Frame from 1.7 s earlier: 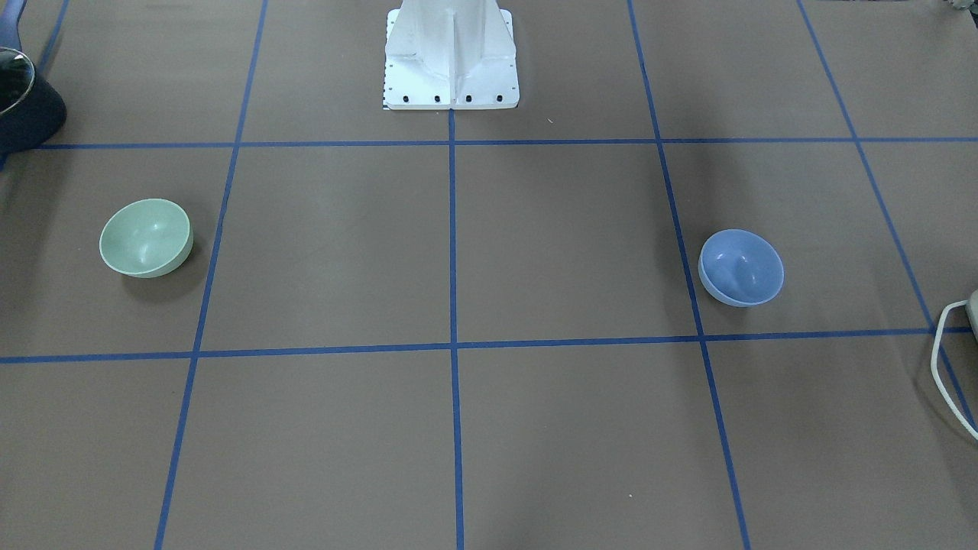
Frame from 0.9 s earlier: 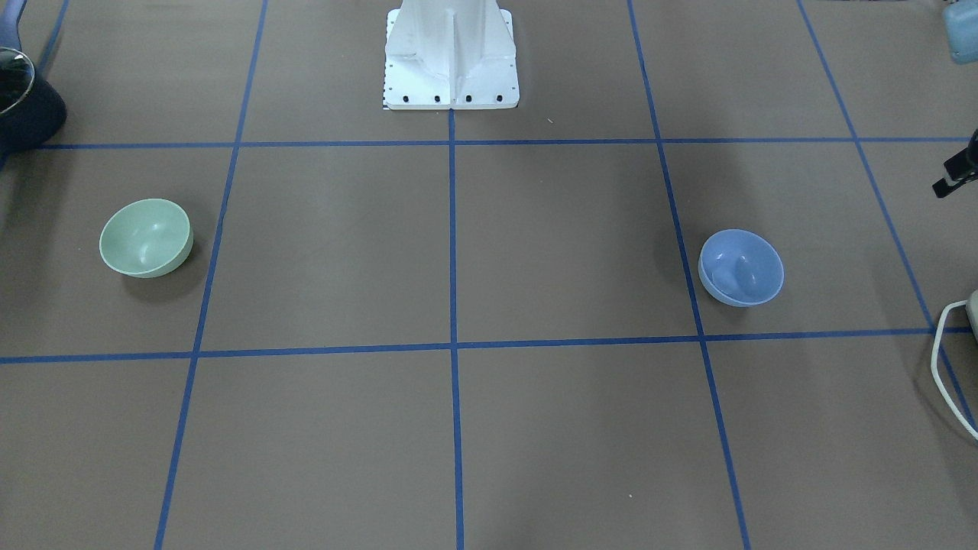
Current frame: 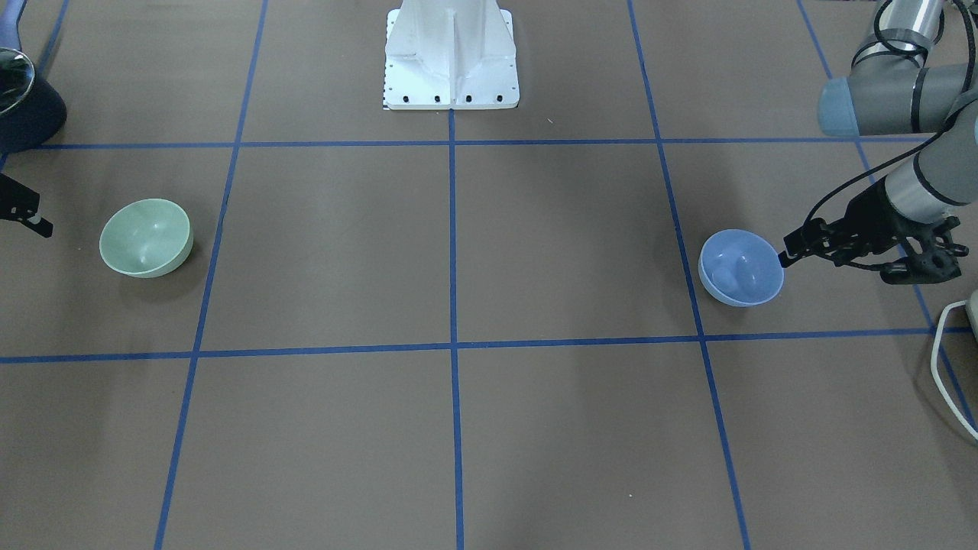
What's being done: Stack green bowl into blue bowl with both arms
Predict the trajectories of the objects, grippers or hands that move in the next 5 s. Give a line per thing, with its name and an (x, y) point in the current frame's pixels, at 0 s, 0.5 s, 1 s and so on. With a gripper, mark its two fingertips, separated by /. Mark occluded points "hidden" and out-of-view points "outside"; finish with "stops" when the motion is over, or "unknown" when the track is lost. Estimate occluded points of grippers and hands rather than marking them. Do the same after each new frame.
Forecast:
green bowl: (147, 238) (147, 238) (147, 238) (147, 238) (147, 238) (147, 238) (147, 238) (147, 238) (150, 235) (154, 231) (181, 229)
blue bowl: (741, 267) (741, 267) (741, 267) (741, 267) (741, 267) (741, 267) (740, 267) (738, 267) (727, 270) (712, 274) (655, 267)
robot's left gripper: (833, 261)/(783, 261) (813, 270)/(765, 269) (809, 273)/(761, 273) (800, 271)/(756, 270) (792, 269)/(752, 266) (782, 269)/(755, 268) (779, 270)/(755, 268) (775, 269)/(755, 268) (763, 270)/(761, 270) (745, 273)/(743, 273) (688, 281)/(686, 281)
robot's right gripper: (46, 235)/outside (69, 229)/(12, 251) (101, 229)/(53, 247) (117, 228)/(73, 245) (118, 230)/(79, 245) (113, 235)/(85, 246) (116, 240)/(88, 250) (121, 247)/(98, 256) (114, 251)/(111, 252) (119, 249)/(117, 250) (129, 251)/(126, 252)

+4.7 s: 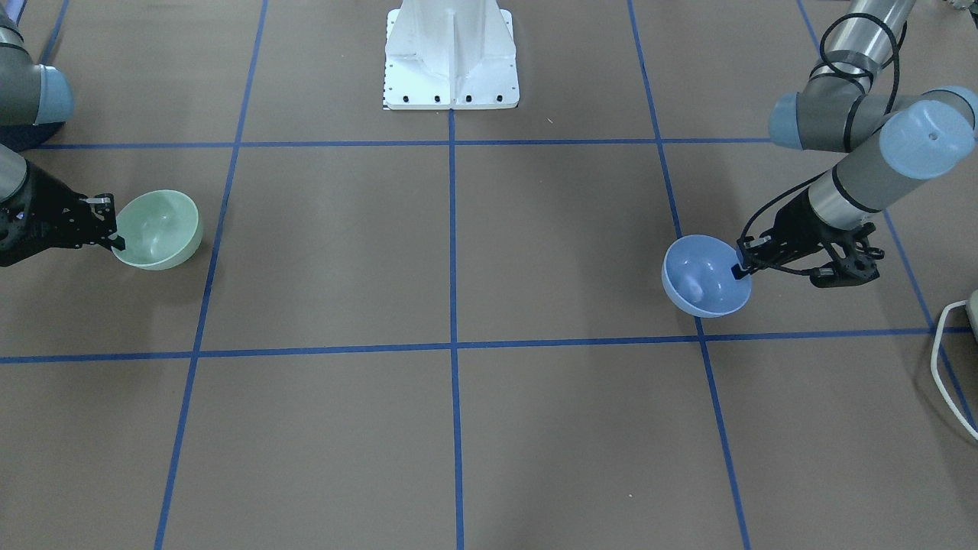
green bowl: (156, 229) (199, 229) (241, 229) (280, 228) (312, 224) (341, 219) (364, 212) (391, 215) (419, 219) (444, 224) (446, 229)
blue bowl: (706, 275) (620, 261) (534, 248) (471, 240) (459, 244) (449, 248) stops
robot's left gripper: (730, 278)/(728, 278) (647, 275)/(645, 275) (544, 249)/(542, 249) (504, 237)/(502, 237) (486, 243)/(484, 243) (485, 247)/(478, 247) (514, 254)/(480, 252) (565, 269)/(530, 264) (608, 285)/(573, 280) (616, 287)/(581, 282) (617, 288)/(582, 283)
robot's right gripper: (123, 249)/(120, 250) (141, 252)/(139, 253) (184, 252)/(182, 253) (248, 247)/(245, 247) (283, 240)/(281, 241) (304, 233)/(301, 234) (333, 226)/(330, 227) (368, 221)/(366, 222) (396, 225)/(393, 226) (404, 242)/(401, 243) (405, 245)/(402, 245)

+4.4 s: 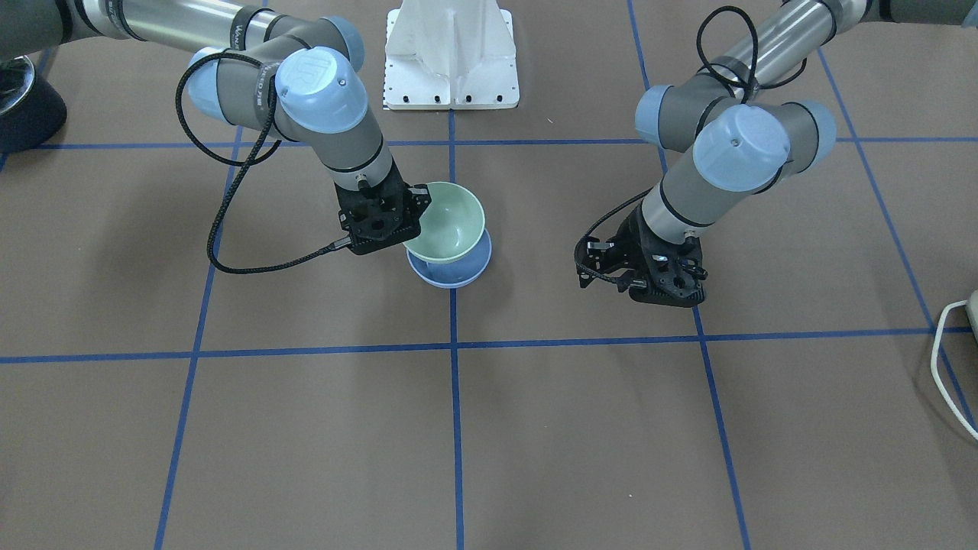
green bowl: (443, 223) (446, 228) (449, 233) (451, 237) (453, 239) (452, 241) stops
robot's left gripper: (615, 287)/(580, 282) (617, 288)/(582, 283) (617, 288)/(583, 283) (618, 288)/(583, 284) (618, 288)/(583, 284) (618, 288)/(583, 284) (618, 289)/(584, 284) (620, 290)/(585, 285) (677, 298)/(638, 291) (806, 289)/(746, 280) (959, 252)/(891, 239)
robot's right gripper: (403, 241)/(401, 242) (404, 244)/(402, 245) (410, 252)/(408, 253) (411, 254)/(409, 255) (414, 257)/(411, 258) (415, 258)/(413, 258) (424, 255)/(402, 261) (435, 250)/(381, 267) (391, 264)/(327, 280) (276, 285)/(206, 303) (123, 302)/(46, 319)

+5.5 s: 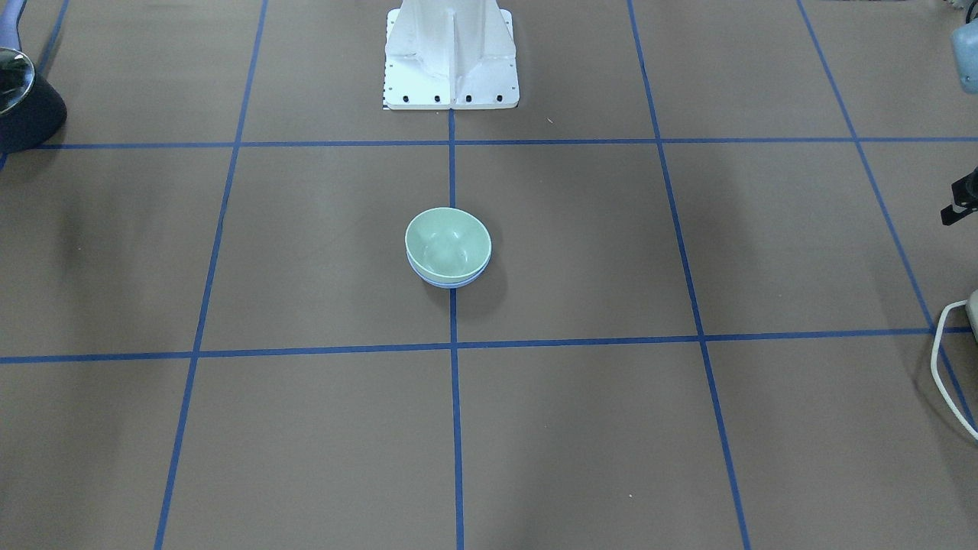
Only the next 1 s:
robot's left gripper: outside/(946, 221) outside/(958, 211) outside/(963, 193)

